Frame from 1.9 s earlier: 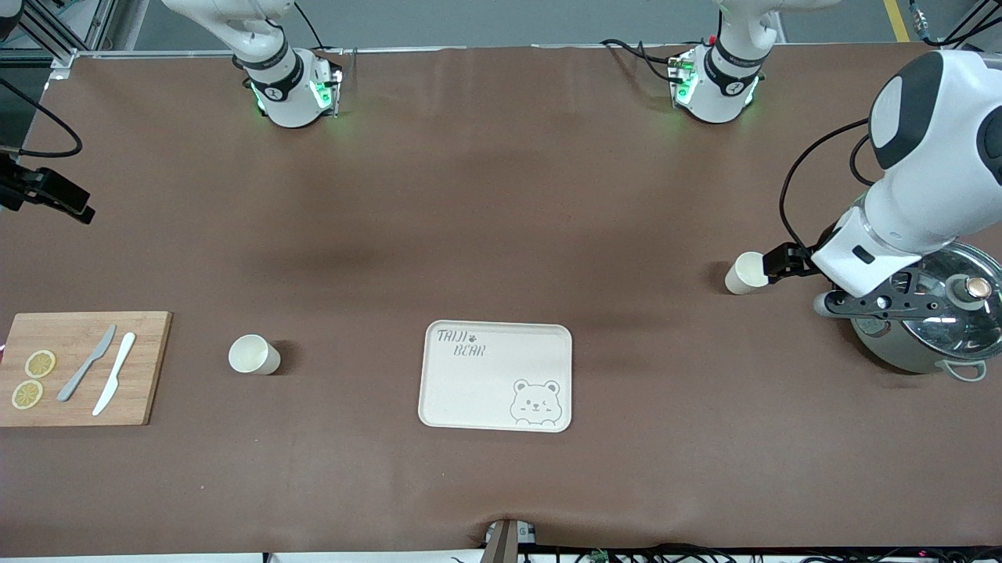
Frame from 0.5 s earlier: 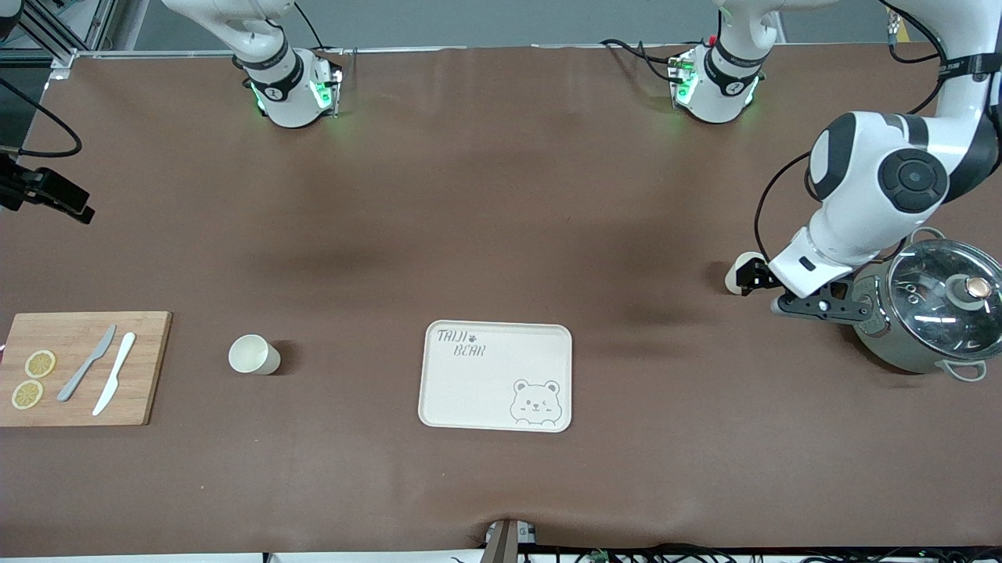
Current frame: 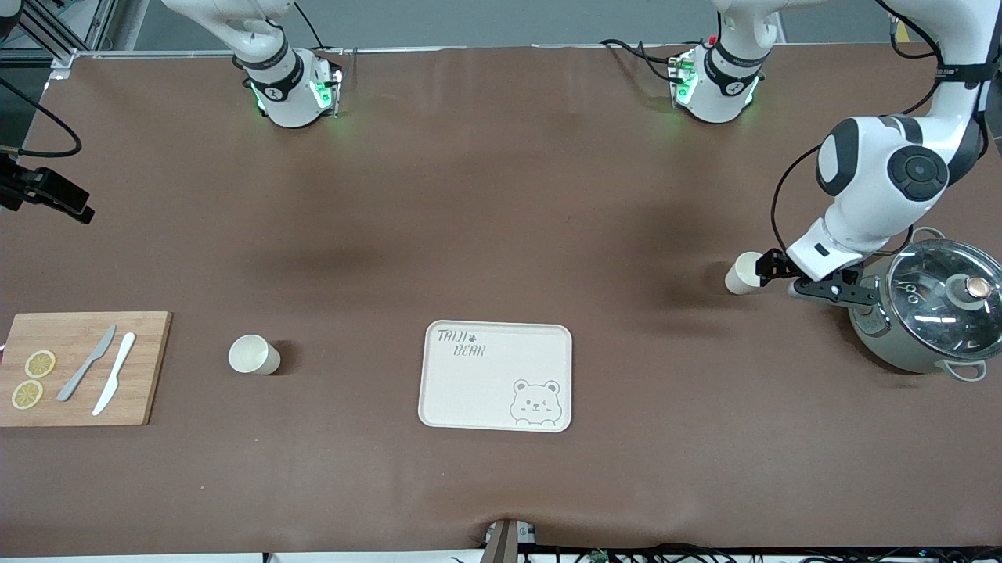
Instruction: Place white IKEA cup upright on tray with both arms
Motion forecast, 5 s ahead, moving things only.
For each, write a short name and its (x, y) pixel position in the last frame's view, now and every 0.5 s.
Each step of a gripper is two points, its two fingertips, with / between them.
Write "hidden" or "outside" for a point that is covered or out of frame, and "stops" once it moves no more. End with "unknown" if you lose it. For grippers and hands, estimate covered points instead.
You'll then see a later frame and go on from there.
white cup: (745, 274) (745, 274) (745, 274) (745, 274) (745, 274) (748, 276) (757, 281) (745, 287) (732, 294) (693, 306) (645, 315)
robot's left gripper: (763, 284)/(810, 291) (754, 278)/(799, 285) (753, 277)/(797, 284) (745, 280)/(787, 286) (743, 281)/(785, 288) (755, 284)/(786, 289) (772, 288)/(775, 288) (770, 294)/(772, 295) (749, 300)/(751, 301) (712, 313)/(714, 313) (648, 325)/(650, 325)
robot's right gripper: (23, 206)/(89, 218) (23, 206)/(89, 218) (23, 206)/(89, 218) (23, 206)/(89, 218) (23, 206)/(89, 218) (23, 207)/(88, 219) (29, 212)/(95, 223) (70, 263)/(128, 271) (128, 307)/(178, 314) (170, 330)/(216, 336) (181, 349)/(225, 354)

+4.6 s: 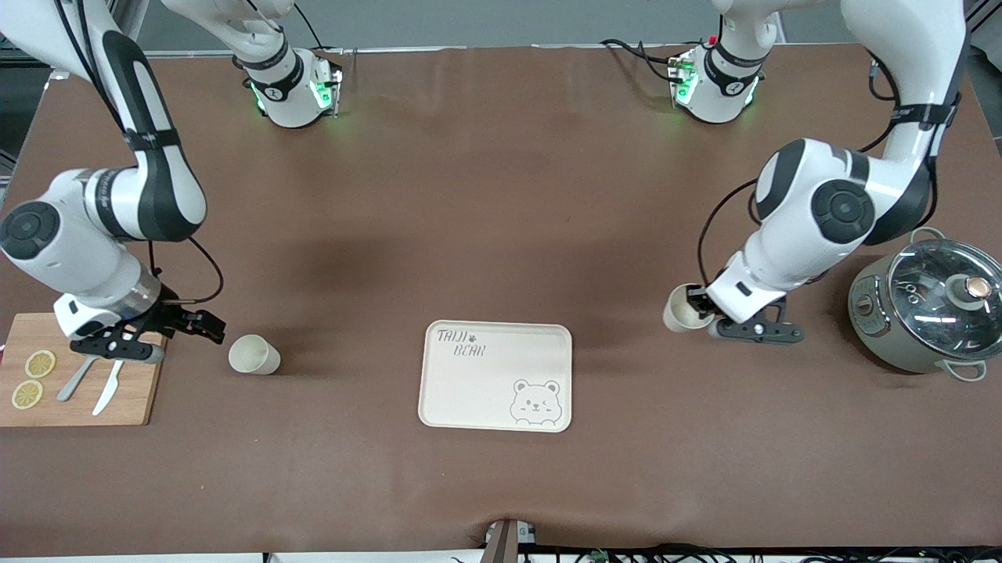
white cup: (686, 308) (636, 317) (586, 325) (552, 336) (542, 345) (537, 351) (535, 355) (535, 358) stops
white cup: (254, 355) (254, 355) (254, 355) (254, 355) (254, 355) (251, 357) (250, 357) (262, 355) (288, 349) (313, 345) (326, 349)
robot's left gripper: (699, 316)/(702, 316) (637, 326)/(639, 326) (593, 334)/(595, 334) (565, 339)/(568, 339) (555, 351)/(557, 351) (550, 356)/(552, 356) (546, 361)/(548, 361) (547, 365)/(549, 365) (546, 366)/(548, 366) (534, 365)/(561, 366) (533, 367)/(560, 368)
robot's right gripper: (173, 335)/(219, 340) (181, 350)/(225, 355) (190, 357)/(233, 362) (203, 356)/(244, 360) (210, 354)/(251, 357) (223, 358)/(241, 359) (236, 359)/(238, 359) (236, 358)/(238, 359) (234, 340)/(236, 340) (305, 340)/(307, 340) (312, 344)/(314, 345)

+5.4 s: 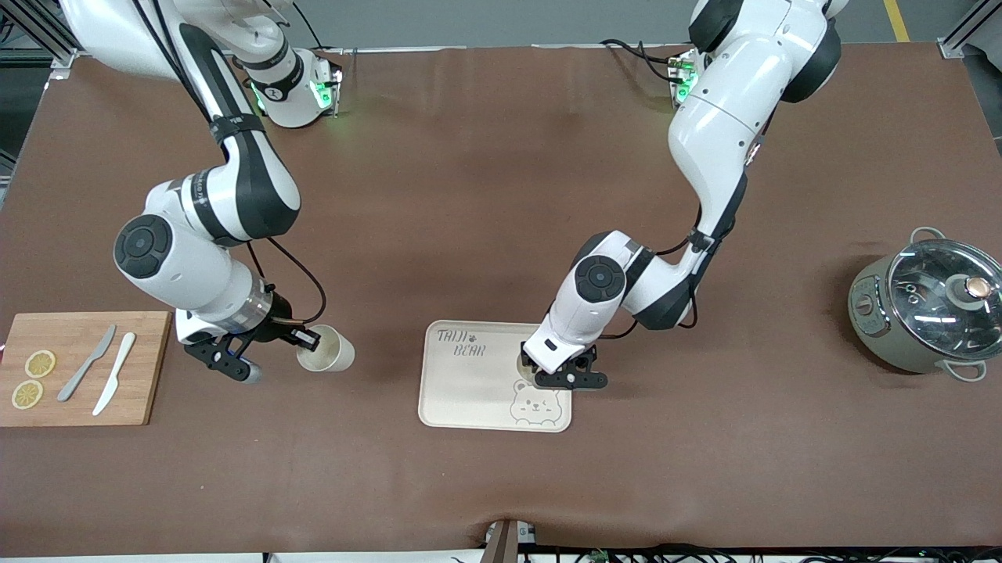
white cup: (326, 349) (326, 349) (326, 349) (326, 349) (333, 350) (366, 353) (406, 357) (430, 360) (446, 361) (452, 363) (453, 364)
robot's left gripper: (532, 369)/(560, 370) (537, 365)/(566, 365) (540, 363)/(569, 363) (541, 362)/(571, 363) (549, 362)/(581, 362) (606, 368)/(648, 371) (667, 376)/(720, 383) (761, 382)/(816, 394) (802, 369)/(856, 378) (807, 338)/(863, 343) (813, 292)/(874, 295)
robot's right gripper: (312, 344)/(314, 345) (312, 345)/(314, 345) (312, 345)/(314, 345) (312, 345)/(314, 346) (314, 345)/(316, 346) (356, 345)/(358, 347) (404, 348)/(406, 349) (420, 351)/(422, 353) (438, 352)/(439, 353) stops

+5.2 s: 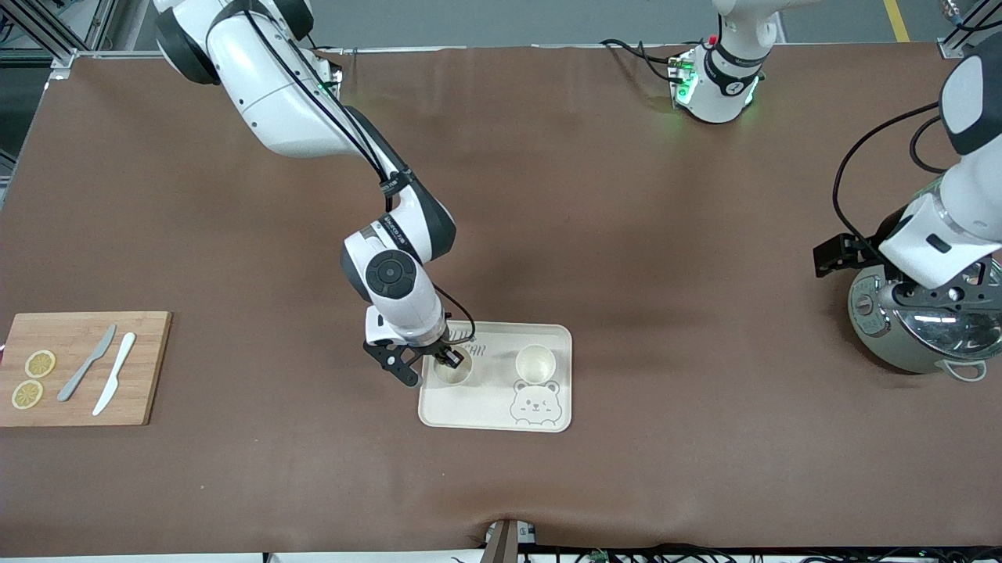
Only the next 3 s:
robot's left gripper: (819, 272)/(883, 274) (822, 248)/(888, 250) (818, 233)/(885, 235) (826, 213)/(894, 215) (832, 199)/(898, 200) (817, 201)/(880, 204) (804, 207)/(868, 212)
robot's right gripper: (442, 358)/(443, 359) (432, 355)/(448, 368) (422, 352)/(455, 377) (404, 334)/(441, 361) (226, 284)/(279, 301) (84, 245)/(141, 256) (107, 246)/(159, 256)

